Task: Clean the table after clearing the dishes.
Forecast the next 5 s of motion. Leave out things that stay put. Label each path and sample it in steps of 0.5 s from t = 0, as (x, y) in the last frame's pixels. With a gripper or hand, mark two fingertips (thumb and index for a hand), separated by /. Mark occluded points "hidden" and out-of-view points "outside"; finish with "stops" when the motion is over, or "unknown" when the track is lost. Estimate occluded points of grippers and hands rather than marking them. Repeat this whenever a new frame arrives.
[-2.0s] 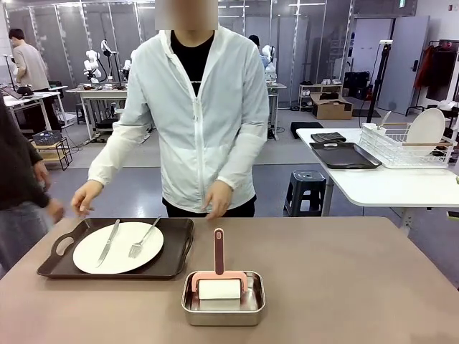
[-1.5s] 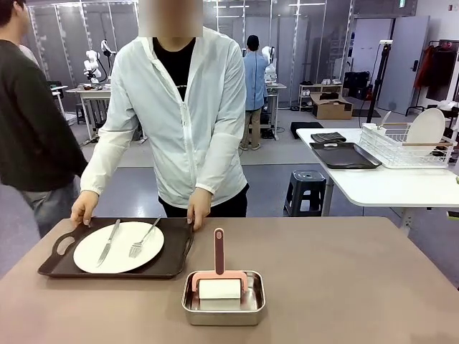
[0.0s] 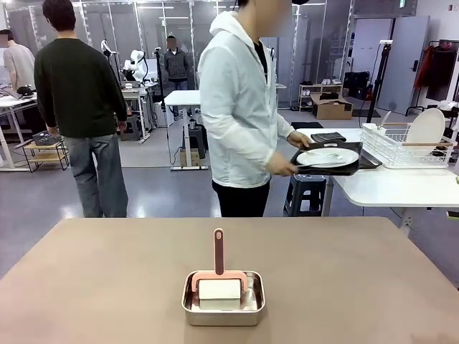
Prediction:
dark brown tray: (327, 158) (336, 148) (341, 150) (344, 152) (346, 153) stops
white plate: (328, 157) (334, 147) (338, 150) (342, 151) (346, 153) stops
metal knife: (316, 164) (333, 152) (339, 154) (343, 155) (347, 156) (349, 157) (350, 157) (350, 156) (343, 150) (340, 119) (339, 106)
metal fork: (325, 155) (330, 144) (334, 146) (338, 148) (343, 150) stops
dark gray cloth: (328, 138) (328, 138) (328, 138) (328, 138) (328, 138) hidden hidden hidden hidden (337, 107) (341, 110)
hand on the left: (297, 169)/(290, 174) (331, 161)/(324, 166) (337, 160)/(331, 166) (339, 160)/(334, 166) (341, 161)/(337, 167) (345, 159)/(342, 164) (352, 155)/(347, 159) (357, 154)/(353, 159) (350, 148)/(344, 152) (345, 122)/(341, 128) (336, 108)/(334, 116)
hand on the right: (307, 145)/(302, 148) (303, 134)/(299, 138) outside outside outside outside outside outside outside (329, 100)/(332, 105) (333, 96)/(336, 101)
robot's left gripper: outside (13, 179)/(14, 180) (89, 227)/(88, 206) (87, 227)/(87, 206) (119, 226)/(122, 204) (185, 222)/(188, 200) (208, 228)/(210, 208) (217, 237)/(219, 221) (218, 246)/(220, 232) (219, 254)/(221, 240) (219, 255)/(220, 252)

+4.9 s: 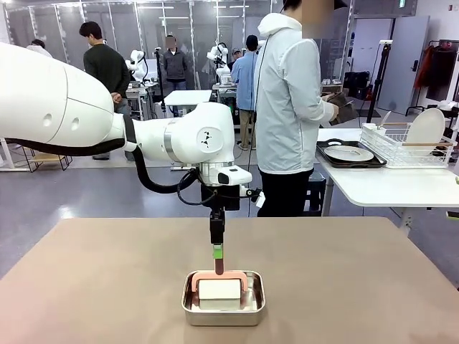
metal knife: (340, 106) (336, 107) (331, 105) (361, 116) (371, 123) stops
metal fork: (345, 150) (345, 150) (345, 150) (345, 150) (345, 150) (345, 150) (340, 145) (336, 125) hidden hidden (370, 114)
pink lint roller: (219, 271) (219, 271) (219, 271) (209, 226) (179, 203) (164, 201) (162, 214) (169, 236) (165, 253) (137, 254) (94, 250)
dark gray cloth: (341, 110) (339, 111) (335, 107) (325, 117) (319, 122) hidden hidden (336, 123) (334, 117) (327, 117) (321, 119)
hand on the left: (337, 108)/(335, 116) (332, 109)/(330, 117) (328, 107)/(326, 114) (361, 113)/(364, 114) (368, 116)/(374, 115) (351, 137)/(349, 138) (346, 140)/(340, 144) (338, 120)/(335, 126) (332, 111)/(330, 117) (353, 103)/(354, 104) (368, 105)/(371, 104)
hand on the right: (333, 95)/(336, 100) (333, 101)/(336, 105) (330, 99)/(335, 102) outside outside outside outside (337, 110)/(339, 115) outside outside outside
robot's left gripper: (220, 256)/(220, 253) (218, 255)/(218, 253) (218, 255)/(219, 253) (209, 210)/(208, 207) (160, 184)/(155, 185) (151, 189)/(146, 190) (149, 199)/(144, 201) (157, 222)/(153, 226) (152, 241)/(148, 245) (131, 245)/(128, 249) (80, 237)/(76, 240)

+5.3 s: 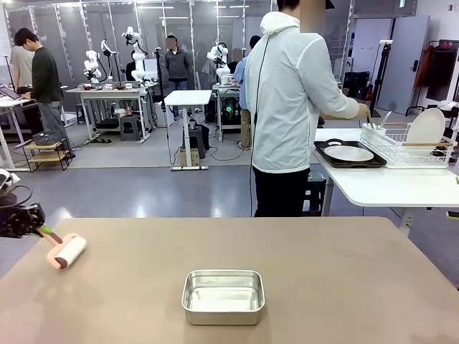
white plate: (349, 153) (349, 153) (349, 153) (334, 136) (347, 134) (348, 133) (346, 131) (371, 112) (408, 99) (406, 127) (411, 132)
pink lint roller: (60, 246) (31, 242) (28, 204) (29, 205) (29, 205) (45, 189) (100, 179) (157, 205) (197, 242) (216, 261) (223, 262)
dark gray cloth: (319, 122) hidden (334, 116) (346, 125) (347, 120) (340, 122) (348, 123) (348, 126) (333, 129) (324, 125) (320, 127)
hand on the left: (366, 115)/(369, 117) (351, 150)/(349, 153) (353, 156)/(351, 163) (337, 132)/(334, 139) (345, 129)/(341, 137) (345, 128)/(340, 136) (345, 125)/(340, 133) (367, 111)/(363, 119) (401, 98)/(400, 106) (412, 109)/(417, 113) (413, 122)/(419, 120)
robot's left gripper: (51, 231)/(46, 234) (23, 226)/(15, 228) (20, 186)/(12, 188) (20, 188)/(12, 190) (21, 189)/(13, 190) (27, 182)/(19, 183) (92, 156)/(86, 152) (178, 216)/(176, 208) (199, 230)/(198, 222) (221, 253)/(221, 245) (224, 249)/(225, 243)

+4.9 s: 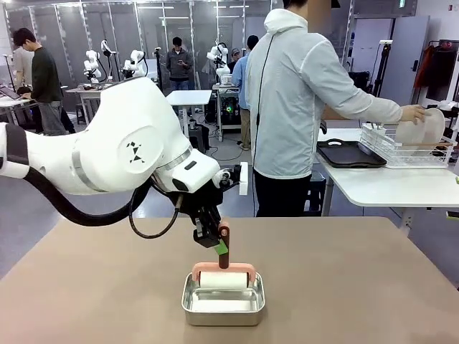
dark gray cloth: (320, 127) hidden (323, 136) stops
hand on the left: (422, 117)/(430, 114) (374, 143)/(375, 145) (313, 170)/(306, 176) (306, 174)/(297, 178) (305, 173)/(295, 177) (289, 175)/(280, 180) (228, 189)/(221, 195) (186, 187)/(182, 195) (192, 191)/(188, 200) (199, 201)/(195, 209) (190, 205)/(186, 213)
hand on the right: outside outside outside outside outside (293, 166)/(291, 171) (279, 175)/(279, 182) (263, 191)/(263, 197) (265, 201)/(266, 208) (275, 210)/(276, 216) (265, 211)/(267, 217)
robot's left gripper: (225, 251)/(225, 244) (222, 247)/(222, 241) (225, 251)/(225, 245) (227, 258)/(227, 253) (226, 258)/(226, 254) (222, 255)/(222, 235) (221, 239)/(221, 219) (220, 230)/(218, 209) (220, 232)/(218, 211) (217, 212)/(211, 197) (129, 158)/(122, 172)

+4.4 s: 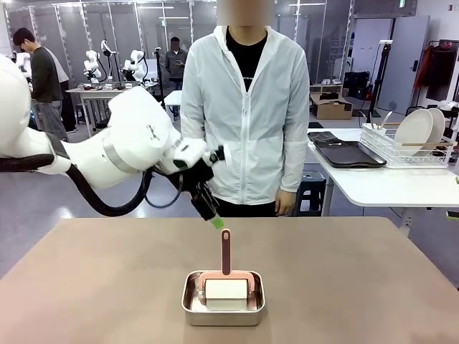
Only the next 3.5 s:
hand on the left: (201, 200)/(197, 209) (192, 204)/(188, 212) (183, 208)/(179, 216) (178, 210)/(175, 218) (180, 210)/(177, 217) (182, 210)/(180, 217) stops
hand on the right: (277, 210)/(278, 216) (267, 211)/(269, 217) (257, 212)/(260, 218) (251, 212)/(255, 219) (253, 212)/(256, 218) (255, 213)/(259, 218) stops
robot's left gripper: (220, 224)/(217, 205) (150, 165)/(140, 172) (50, 131)/(60, 161) (10, 156)/(19, 186) (18, 160)/(25, 189) (16, 164)/(21, 193) outside outside

